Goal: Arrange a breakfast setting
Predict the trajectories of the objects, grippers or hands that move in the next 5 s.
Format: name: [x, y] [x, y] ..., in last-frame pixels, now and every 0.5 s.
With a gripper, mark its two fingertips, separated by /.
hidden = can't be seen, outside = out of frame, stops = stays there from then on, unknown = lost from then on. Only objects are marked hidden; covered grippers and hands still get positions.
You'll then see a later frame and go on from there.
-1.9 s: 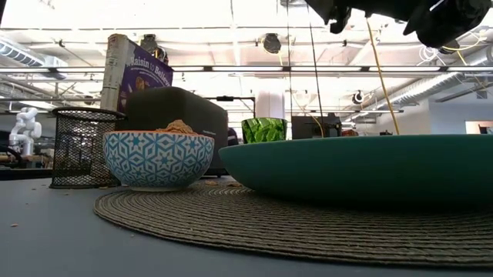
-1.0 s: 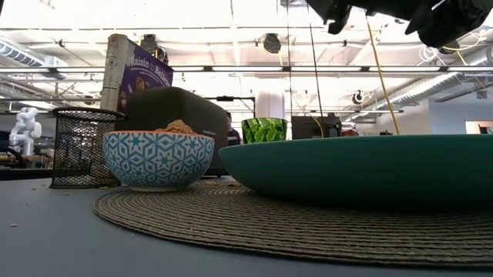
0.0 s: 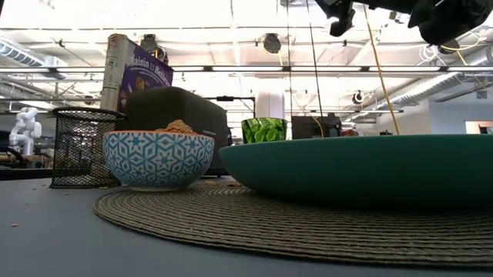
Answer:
metal spoon: hidden hidden hidden [296, 5] [293, 17] [290, 12] [290, 12] [291, 11] hidden hidden hidden
robot's left gripper: outside outside outside outside [289, 7]/[296, 2] [291, 13]/[297, 7] [289, 20]/[293, 17] [291, 18]/[292, 18] [291, 19]/[291, 18] outside outside
robot's right gripper: outside outside outside outside outside outside outside outside outside outside/[290, 16] outside/[289, 17]

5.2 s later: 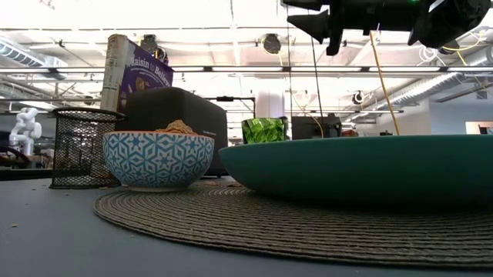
metal spoon: hidden [160, 2] [90, 39] [68, 74] [61, 95] [58, 102] [58, 110] [62, 116] [59, 137] [56, 157] [57, 171]
robot's right gripper: outside/[289, 17] [286, 0]/[290, 17] outside/[294, 8] stops

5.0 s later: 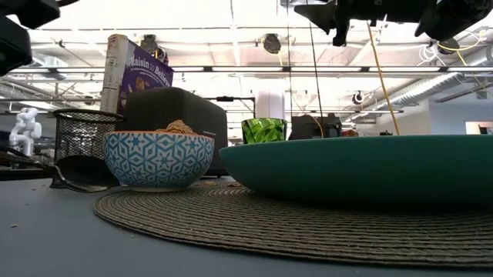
metal spoon: [57, 171] [59, 172] [59, 176] [52, 185] stops
robot's left gripper: outside outside outside outside [9, 137]/[37, 119] outside outside outside [97, 0]/outside [102, 6]/outside [108, 15]/[104, 8]
robot's right gripper: outside/[296, 7] outside/[296, 7] outside/[296, 7] outside/[296, 7] outside outside outside outside/[366, 4] outside/[369, 1] outside outside

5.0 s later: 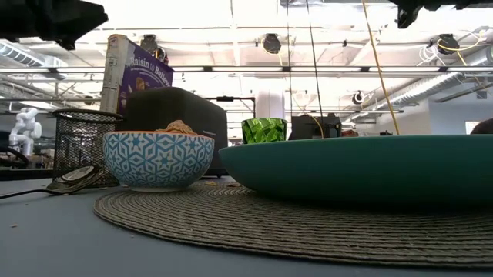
robot's left gripper: [108, 15]/[104, 8] [119, 49]/[118, 43] [122, 63]/[122, 58] [122, 73]/[121, 68] [122, 74]/[121, 69] [122, 74]/[121, 69] [121, 68]/[118, 62] [110, 59]/[99, 50] [114, 61]/[104, 55] [117, 66]/[107, 60] [117, 66]/[108, 60]
robot's right gripper: outside outside [369, 29]/[369, 29] [372, 50]/[372, 50] [380, 50]/[380, 50] [386, 76]/[386, 76] [387, 80]/[387, 80] [386, 75]/[386, 76] stops

